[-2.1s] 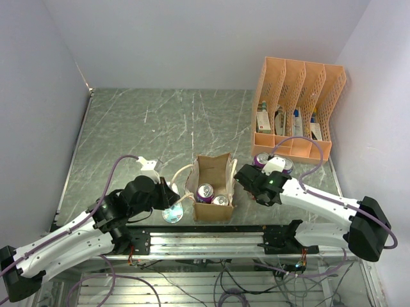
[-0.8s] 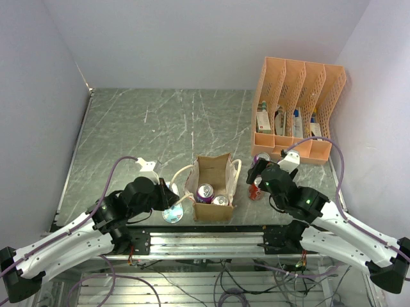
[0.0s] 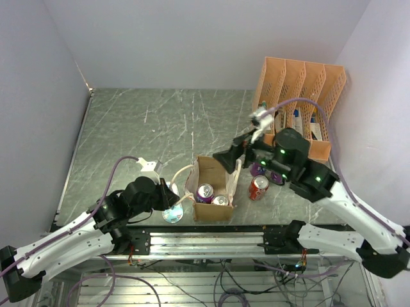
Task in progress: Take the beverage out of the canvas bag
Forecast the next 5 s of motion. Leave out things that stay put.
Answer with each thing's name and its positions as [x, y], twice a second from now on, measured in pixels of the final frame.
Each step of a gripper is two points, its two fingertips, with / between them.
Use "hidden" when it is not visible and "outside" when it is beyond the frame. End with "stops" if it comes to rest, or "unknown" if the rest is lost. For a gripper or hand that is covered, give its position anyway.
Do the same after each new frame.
purple soda can: [204, 194] [204, 194] [204, 194] [204, 194] hidden hidden hidden [203, 172] [233, 144] hidden hidden
robot's right gripper: [214, 154]/[232, 140] [200, 192]/[214, 174] [200, 209]/[211, 189] [200, 207]/[213, 186] [198, 206]/[211, 186] [196, 203]/[206, 190] [193, 193]/[204, 180] [199, 181]/[212, 170] [220, 146]/[238, 138] [286, 135]/[304, 141] [300, 170]/[313, 182]

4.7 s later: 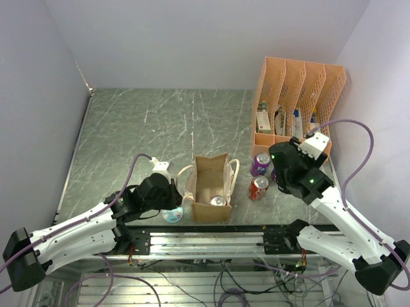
robot's right gripper: [297, 149]/[313, 158] [303, 174]/[315, 188] [294, 185]/[304, 199] [282, 186]/[292, 199] [281, 186]/[291, 199] [281, 181]/[295, 201] [284, 160]/[301, 178] [228, 151]/[246, 143] [198, 190]/[211, 173] [205, 209]/[217, 191] [208, 207]/[221, 188]

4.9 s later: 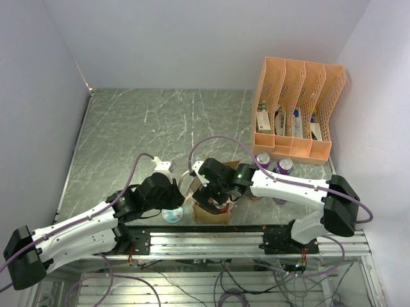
red cola can: [219, 206] [218, 207] [218, 207] [218, 207] [218, 207] [219, 205] [215, 197] [204, 185] [212, 151] [243, 156] [258, 160]
robot's left gripper: [185, 200]/[185, 200] [185, 200]/[185, 200] [185, 199]/[185, 199] [185, 199]/[185, 199] [185, 199]/[185, 199] [185, 199]/[185, 199] [185, 199]/[185, 199] [185, 198]/[185, 198] [181, 193]/[181, 193] [175, 190]/[176, 190] [173, 190]/[173, 190]
robot's right gripper: [208, 210]/[221, 190] [199, 185]/[215, 164] [201, 196]/[212, 183] [208, 208]/[223, 191] [210, 212]/[222, 197] [212, 210]/[222, 198] [206, 199]/[217, 187] [194, 184]/[206, 173] [210, 150]/[225, 140] [246, 156]/[264, 152] [251, 162]/[269, 159]

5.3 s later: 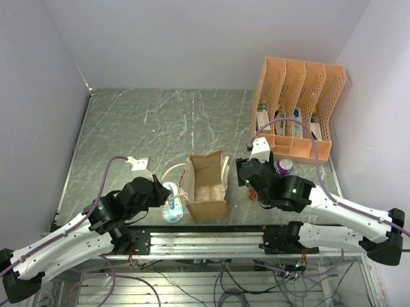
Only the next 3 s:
robot's left gripper: [169, 191]/[169, 191] [167, 191]/[167, 191] [165, 192]/[170, 191] [163, 190]/[172, 190] [155, 184]/[174, 183] [139, 150]/[164, 150] [115, 124]/[143, 126]
robot's right gripper: [241, 169]/[258, 165] [235, 172]/[250, 168] [231, 177]/[245, 172] [229, 176]/[245, 170] [227, 167]/[248, 160] [239, 143]/[264, 138] [295, 119]/[323, 118]

